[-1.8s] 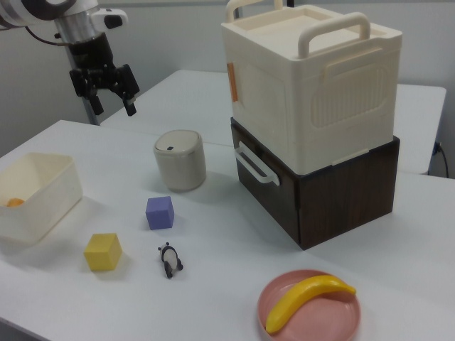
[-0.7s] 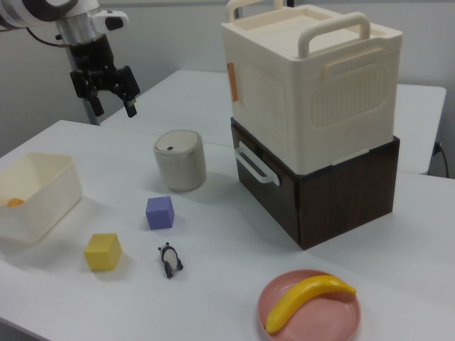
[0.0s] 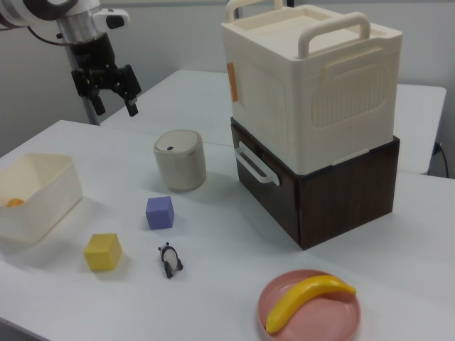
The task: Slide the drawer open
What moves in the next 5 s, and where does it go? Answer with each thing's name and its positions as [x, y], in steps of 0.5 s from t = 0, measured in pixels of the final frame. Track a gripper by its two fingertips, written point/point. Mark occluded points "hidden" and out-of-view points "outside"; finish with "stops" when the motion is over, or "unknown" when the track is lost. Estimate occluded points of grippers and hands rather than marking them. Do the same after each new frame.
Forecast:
gripper: [134, 115]/[105, 115] [136, 117]/[106, 115] [136, 117]/[106, 115] [138, 120]/[109, 117] [176, 136]/[148, 137] [203, 145]/[175, 150] [177, 153]/[150, 162] [218, 153]/[196, 177] [239, 157]/[221, 188] [256, 172]/[239, 205] [259, 162]/[244, 196]

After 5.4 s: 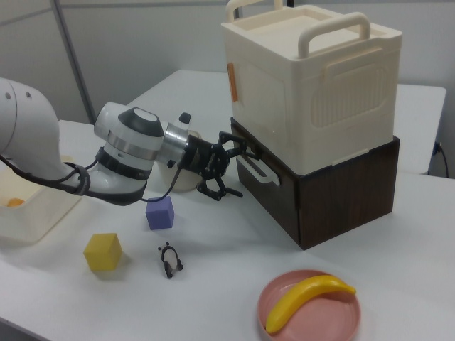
gripper: [259, 160]/[244, 194] [260, 153]/[246, 185] [261, 157]/[247, 186] [258, 155]/[245, 184] [258, 160]/[248, 181] [257, 165]/[252, 177] [256, 168]/[254, 173] [256, 168]/[254, 173] [255, 168]/[253, 173] [251, 169]/[248, 175] [242, 172]/[239, 178]

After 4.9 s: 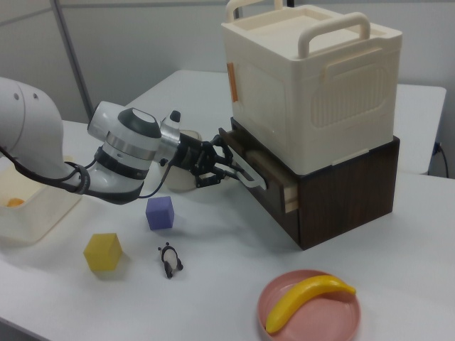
wooden drawer with white handle: [259, 170] [255, 172] [251, 174] [249, 175] stops
gripper: [243, 171]/[240, 177] [234, 174]/[231, 180] [225, 177]/[222, 183] [216, 180]/[213, 186] [206, 165]/[198, 183] [206, 163]/[197, 184] [196, 158]/[183, 178] [139, 114]/[116, 128] [136, 130]/[109, 131] [131, 135]/[104, 130] [131, 138]/[103, 133]

